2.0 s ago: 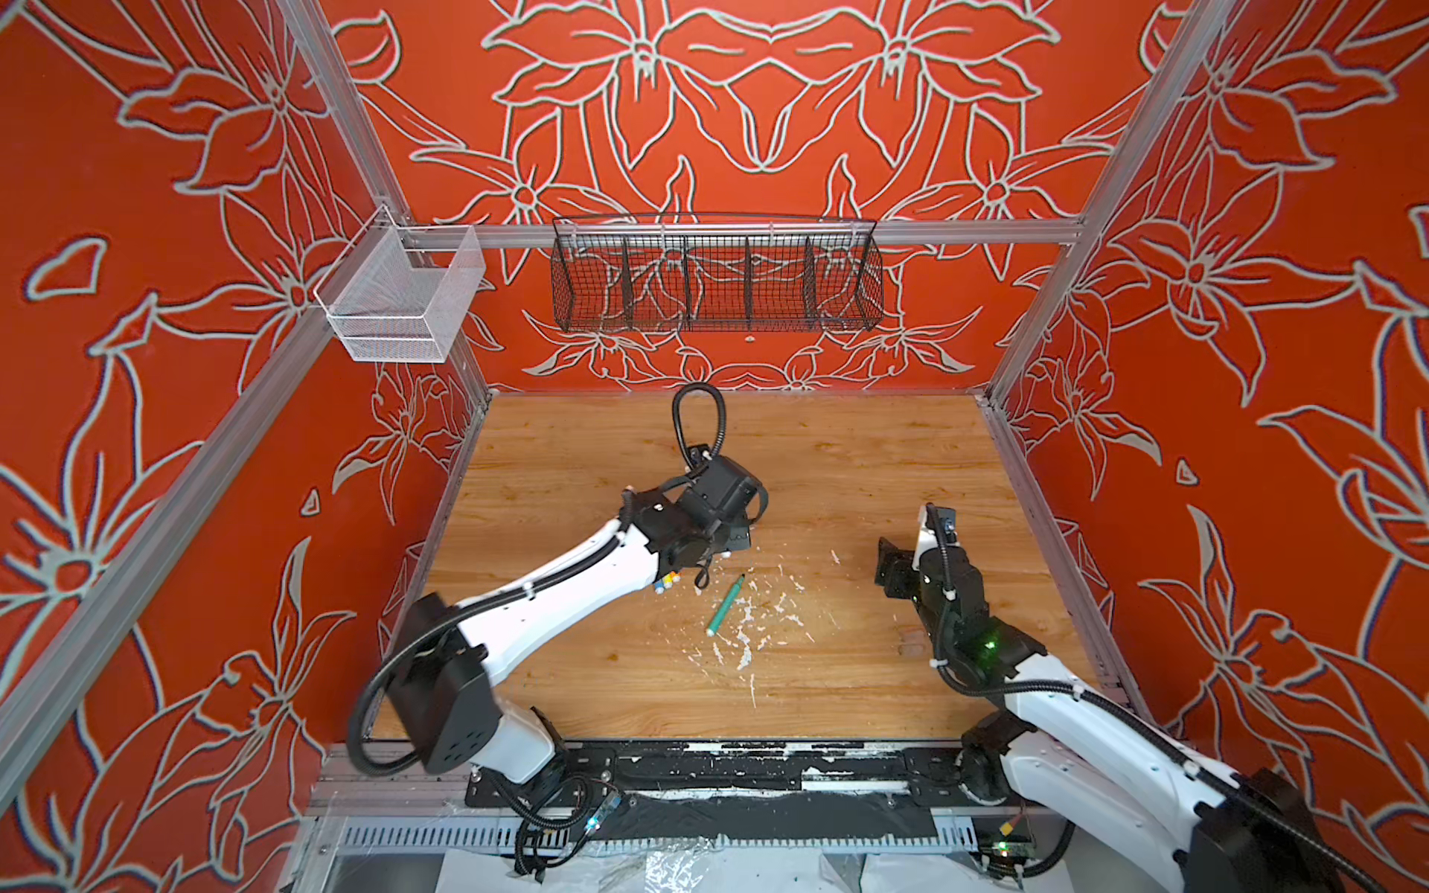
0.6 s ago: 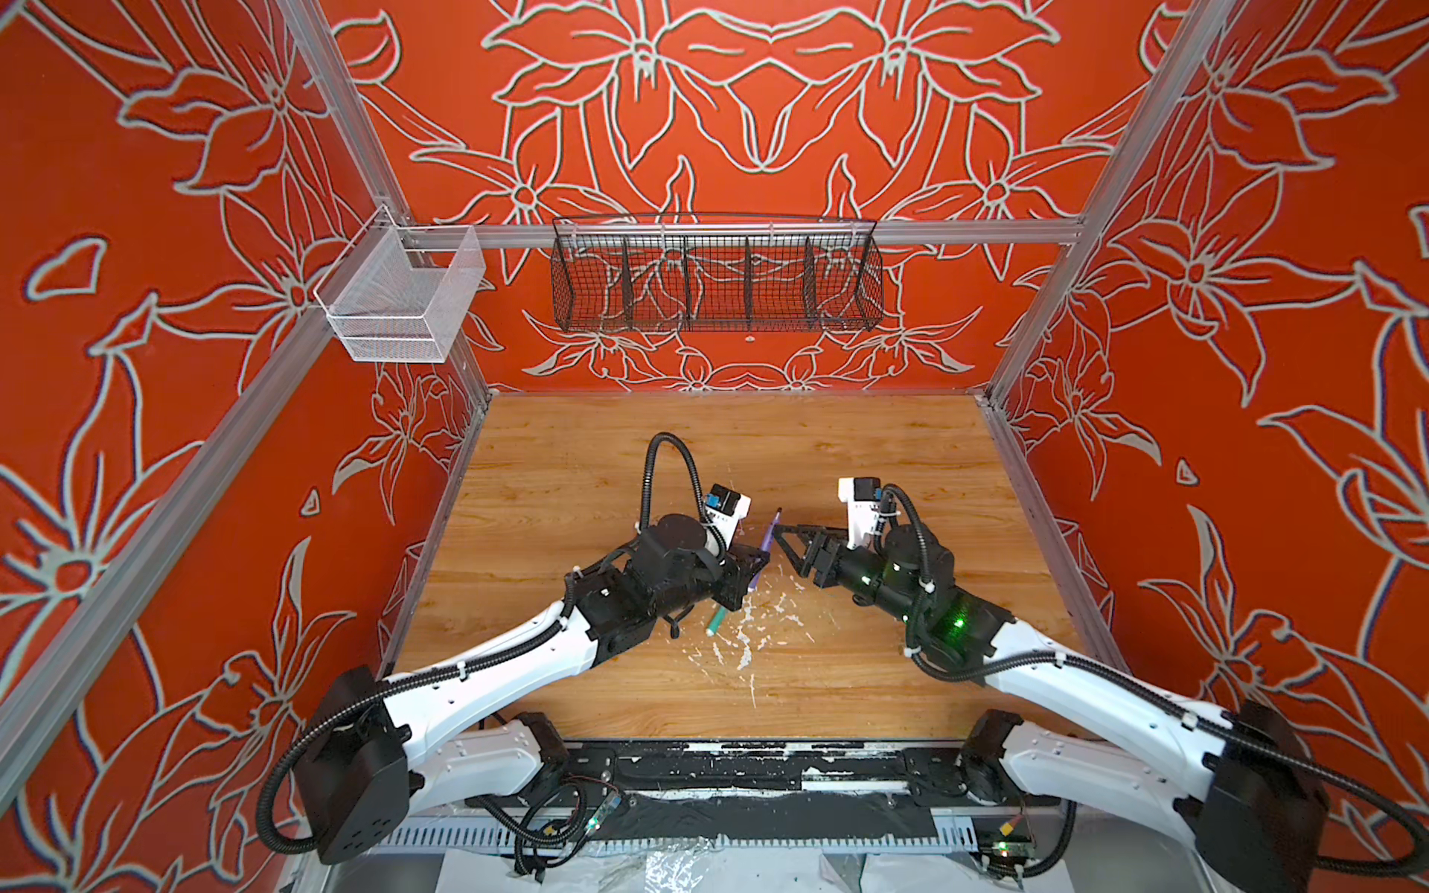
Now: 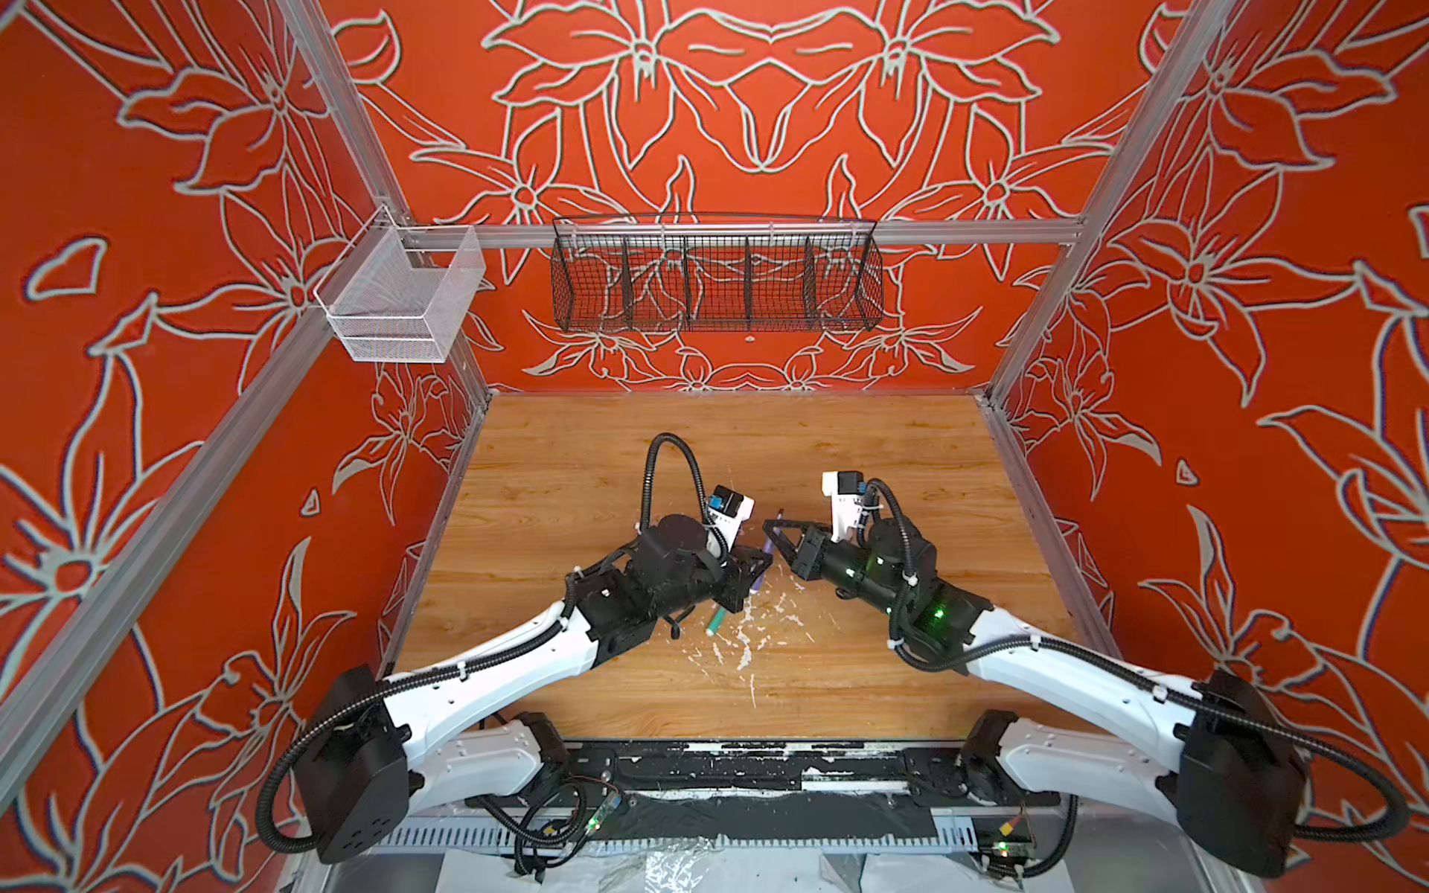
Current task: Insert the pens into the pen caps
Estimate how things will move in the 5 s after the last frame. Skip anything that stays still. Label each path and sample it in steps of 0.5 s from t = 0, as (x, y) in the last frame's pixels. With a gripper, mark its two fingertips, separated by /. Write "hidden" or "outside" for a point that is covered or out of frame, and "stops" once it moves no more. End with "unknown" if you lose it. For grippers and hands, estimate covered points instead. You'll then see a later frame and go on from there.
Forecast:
purple pen: (764, 563) (757, 552) (755, 554) (740, 542) stops
robot's right gripper: (764, 525)/(769, 525) (752, 529)/(756, 529) (776, 533)/(788, 533) (860, 595)/(884, 596) (897, 648)/(927, 651) (884, 630)/(922, 639) (889, 619)/(926, 632) (887, 625)/(922, 637) (886, 623)/(908, 630) (884, 623)/(898, 627) (884, 622)/(893, 625)

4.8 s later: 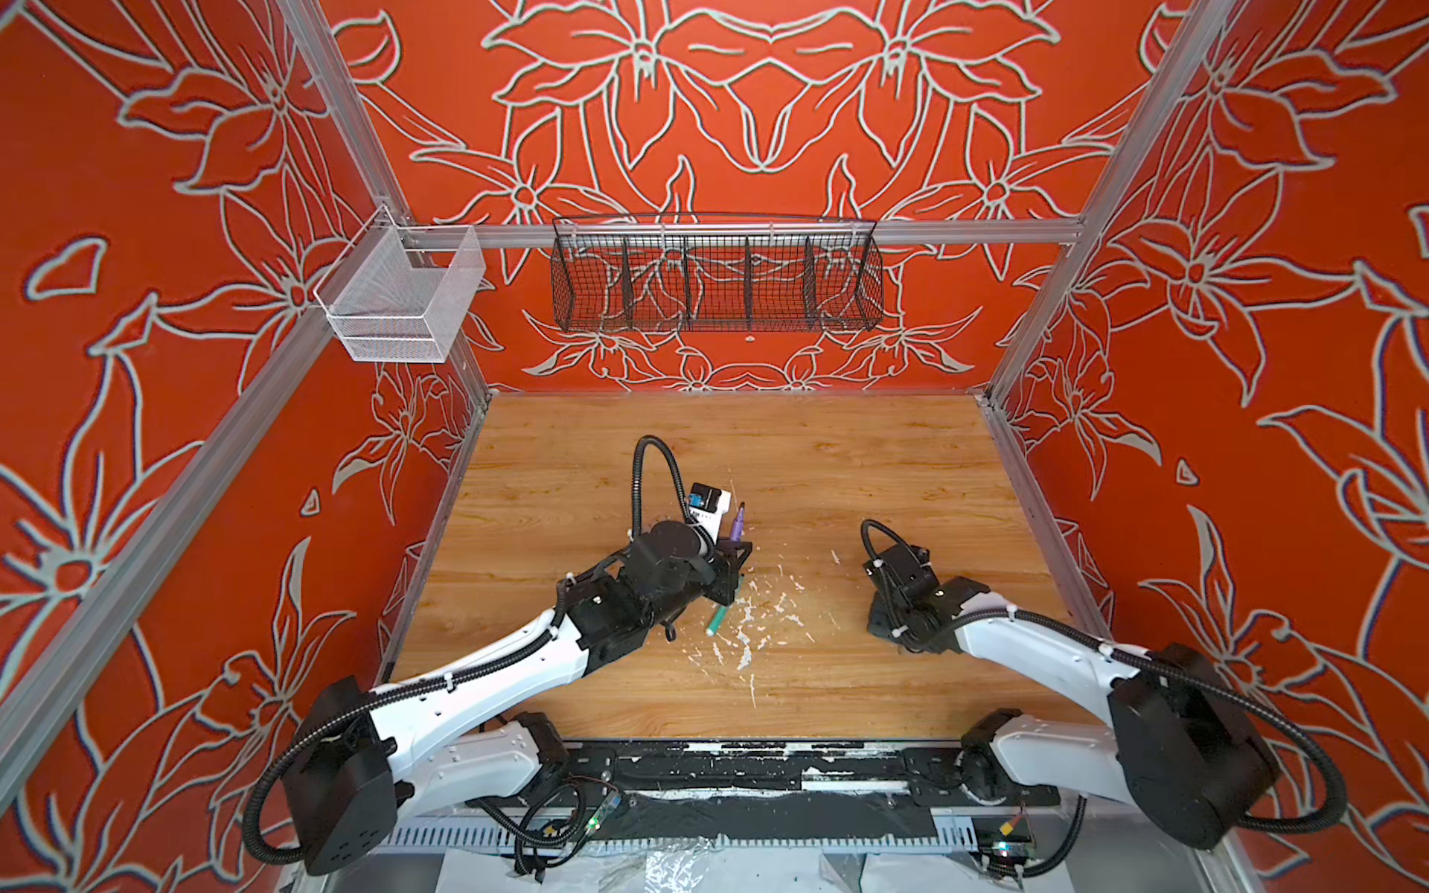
clear pen cap: hidden hidden (853, 529) (808, 509) (771, 496) (755, 500) (757, 500) (757, 499) (756, 505) (755, 517) (749, 529)
robot's left gripper: (742, 543)/(748, 546) (743, 545)/(749, 548) (746, 548)/(752, 550) (755, 558)/(761, 561) (760, 560)/(766, 563) (761, 559)/(766, 562) (758, 559)/(764, 562) (759, 559)/(765, 563) (758, 560)/(764, 563) (757, 559)/(762, 562) (746, 580)/(751, 583)
robot's right gripper: (885, 623)/(895, 626) (877, 617)/(885, 620) (858, 535)/(865, 538) (809, 504)/(815, 506) (773, 490)/(778, 492) (753, 495)/(758, 497) (757, 495)/(762, 497) (756, 492)/(761, 494) (756, 499)/(761, 501) (751, 512)/(756, 513) (738, 534)/(744, 535)

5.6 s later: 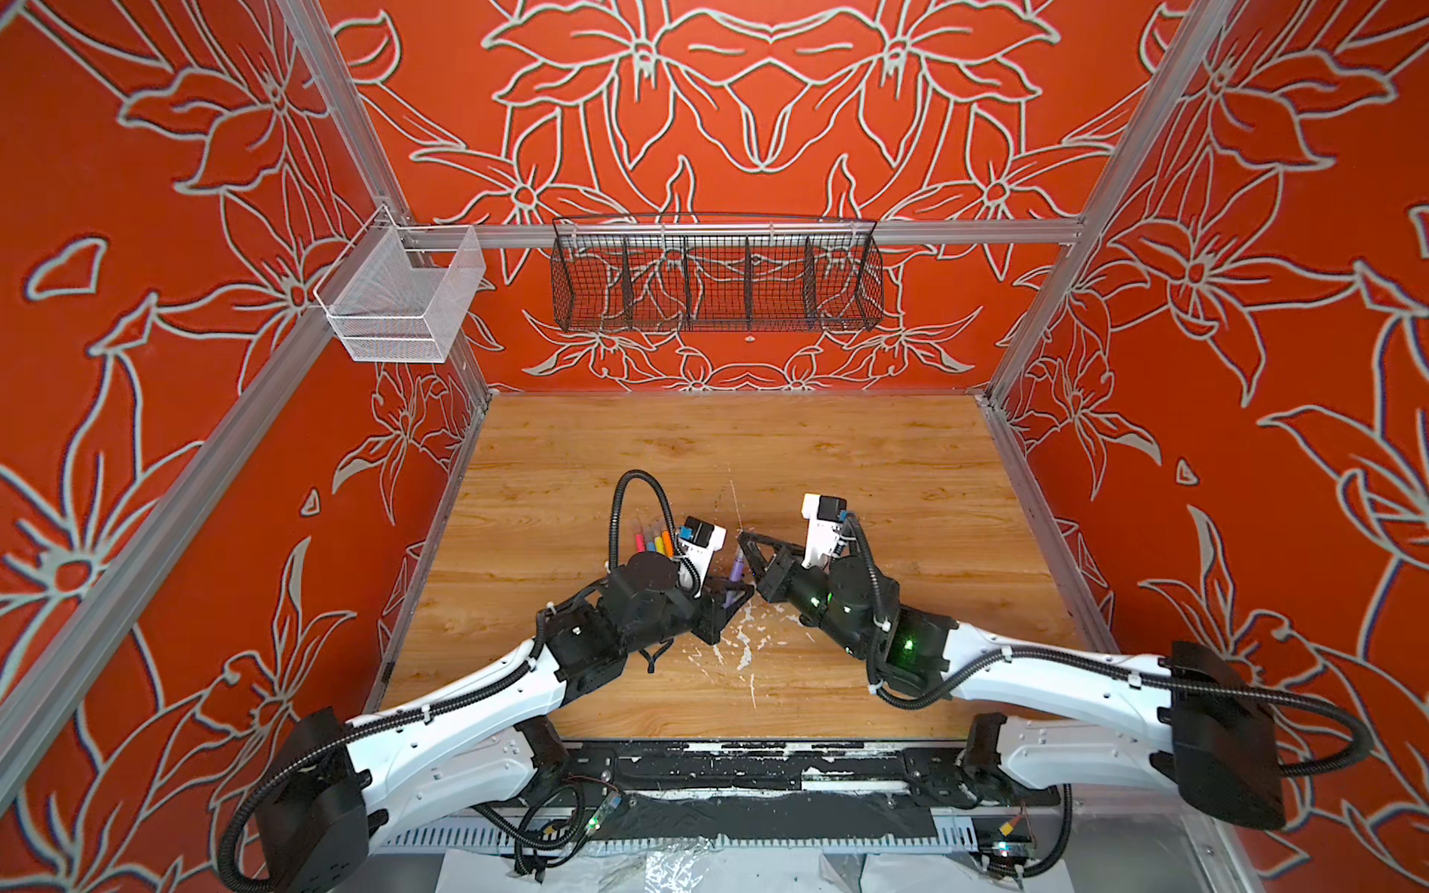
purple pen: (735, 580) (731, 565) (737, 562) (739, 563) (741, 564) (742, 560) (727, 560) (713, 560) (694, 556) hidden hidden
clear pen cap: (741, 545) (741, 525) (744, 523) (747, 528) (750, 531) (753, 531) (740, 529) (726, 527) (699, 528) hidden hidden
robot's left gripper: (744, 584)/(749, 587) (747, 563)/(753, 566) (754, 565)/(758, 569) (757, 568)/(762, 573) (754, 568)/(759, 572) (758, 555)/(764, 559) (735, 550)/(740, 554) (723, 558)/(728, 561) (666, 516)/(672, 516) (694, 572)/(700, 571) (707, 571)/(713, 570)
robot's right gripper: (737, 541)/(743, 542) (725, 549)/(747, 545) (756, 512)/(778, 509) (732, 510)/(747, 508) (732, 515)/(736, 515) (743, 508)/(748, 508) (722, 508)/(727, 508) (713, 514)/(717, 515) (707, 569)/(729, 561) (874, 500)/(927, 506) (901, 528)/(951, 541)

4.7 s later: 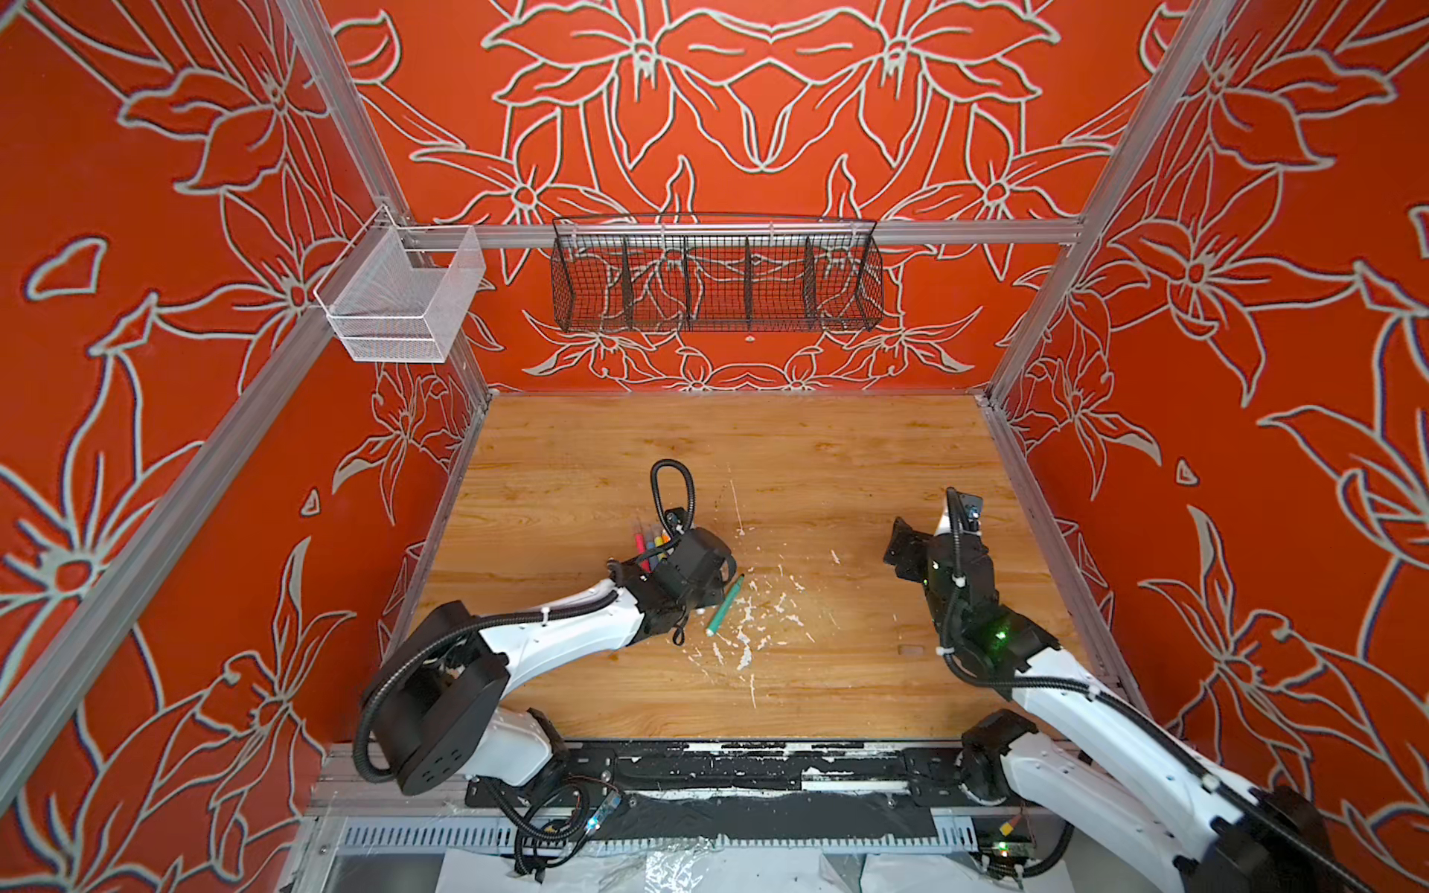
teal pen: (726, 603) (726, 603) (726, 603) (726, 603) (726, 603) hidden hidden hidden hidden (759, 544) (759, 554)
robot's left gripper: (700, 575)/(707, 574) (700, 565)/(706, 564) (679, 543)/(685, 542) (674, 531)/(688, 531) (689, 563)/(705, 564) (706, 606)/(723, 610) (712, 618)/(728, 623) (716, 609)/(721, 611) (753, 585)/(758, 586) (742, 582)/(747, 584) (748, 570)/(753, 573)
robot's right gripper: (897, 520)/(950, 532) (901, 524)/(950, 538) (896, 524)/(944, 537) (893, 525)/(941, 537) (890, 526)/(938, 536) (890, 526)/(937, 536) (889, 526)/(937, 536) (889, 526)/(937, 536) (889, 526)/(937, 536) (880, 510)/(920, 519) (821, 511)/(848, 517)

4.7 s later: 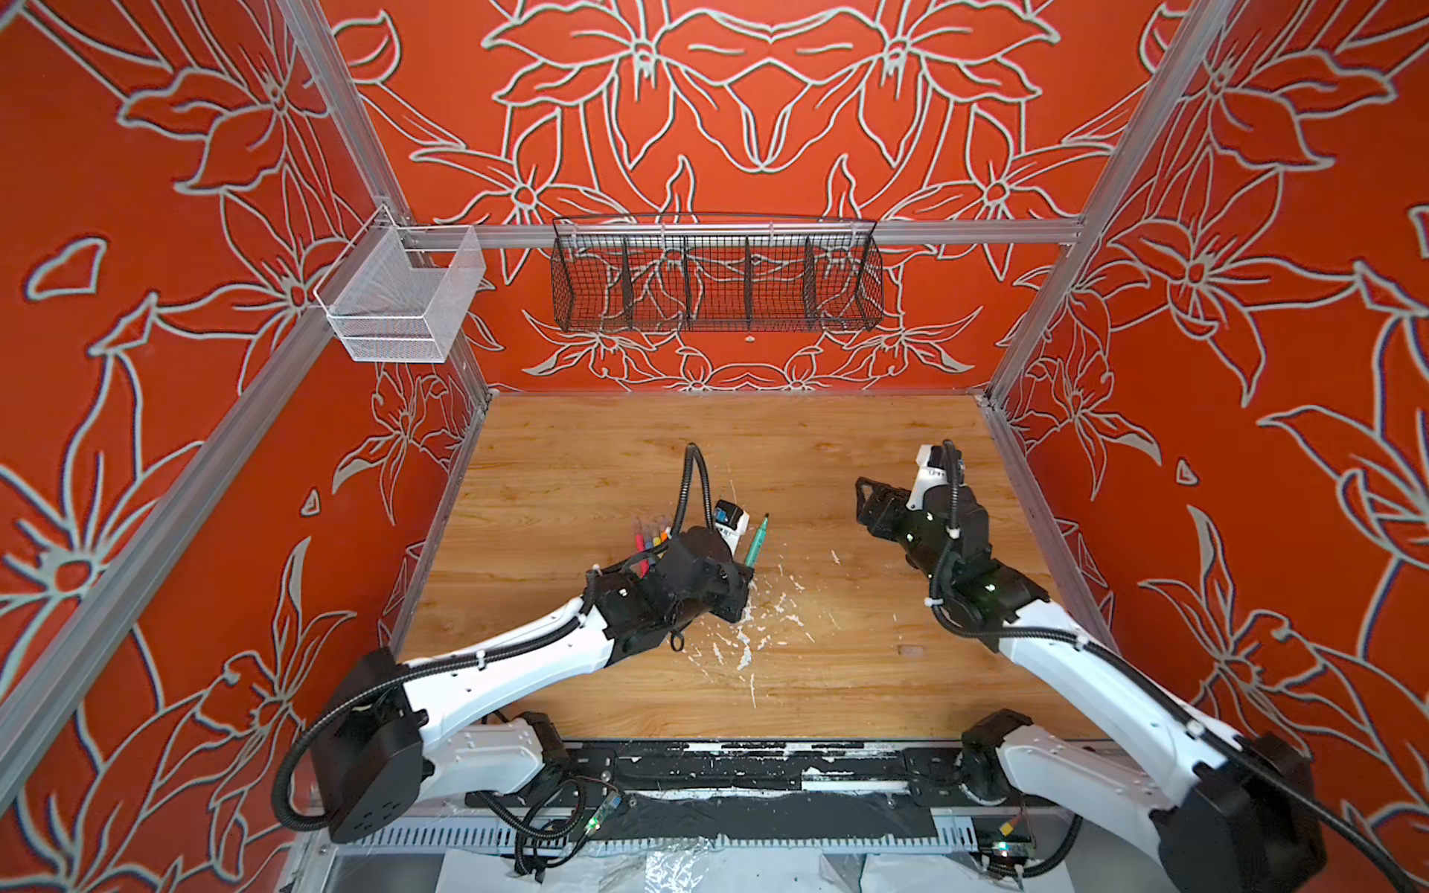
robot's left gripper: (744, 570)/(749, 572) (752, 571)/(756, 574) (764, 579)/(768, 582) (768, 585)/(772, 589) (767, 581)/(774, 587) (770, 581)/(776, 586) (746, 560)/(753, 563) stops
robot's right gripper: (858, 482)/(894, 492) (807, 527)/(832, 533) (768, 543)/(783, 547) (769, 546)/(773, 547) (748, 556)/(753, 557) (770, 550)/(781, 551) (837, 594)/(880, 596) (865, 633)/(925, 640) (864, 643)/(920, 658) (859, 639)/(914, 653) (869, 634)/(910, 644)

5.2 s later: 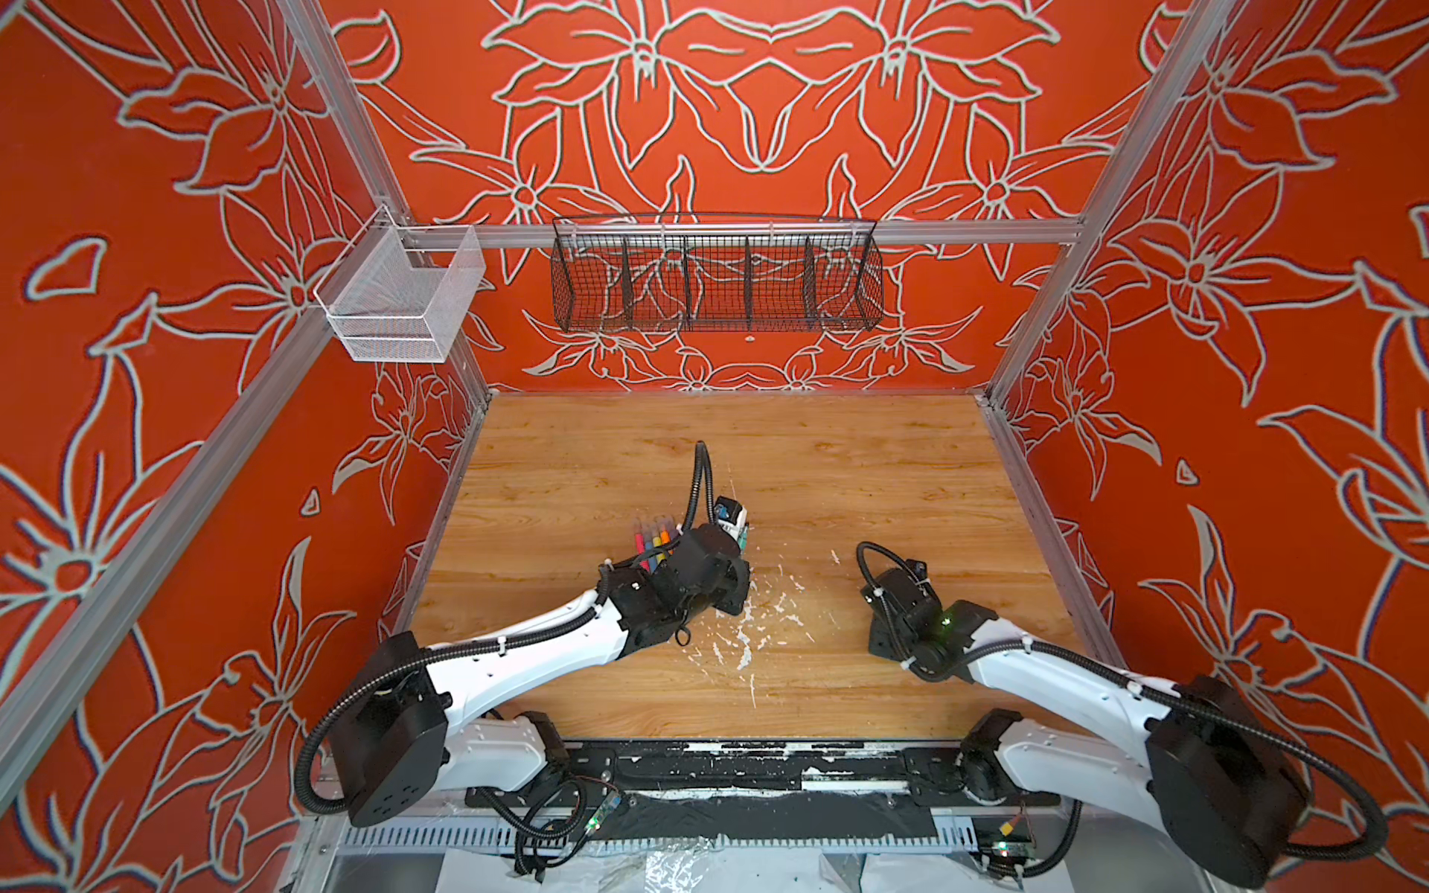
clear pen cap: hidden hidden hidden hidden hidden (830, 537) (799, 511) (782, 513) (775, 513) (769, 526) (766, 534)
robot's left gripper: (737, 562)/(744, 565) (737, 563)/(745, 565) (738, 563)/(745, 565) (744, 565)/(751, 568) (760, 574)/(766, 578) (768, 579)/(774, 583) (767, 578)/(773, 582) (766, 577)/(772, 581) (765, 577)/(771, 581) (763, 576)/(769, 580) (760, 587)/(765, 591)
robot's right gripper: (876, 634)/(907, 641) (876, 637)/(900, 642) (879, 636)/(888, 638) (875, 636)/(883, 638) (855, 581)/(861, 583) (829, 524)/(834, 526) (800, 507)/(805, 508) (781, 510)/(785, 510) (774, 512)/(779, 512) (765, 523)/(770, 523) (760, 543)/(764, 543)

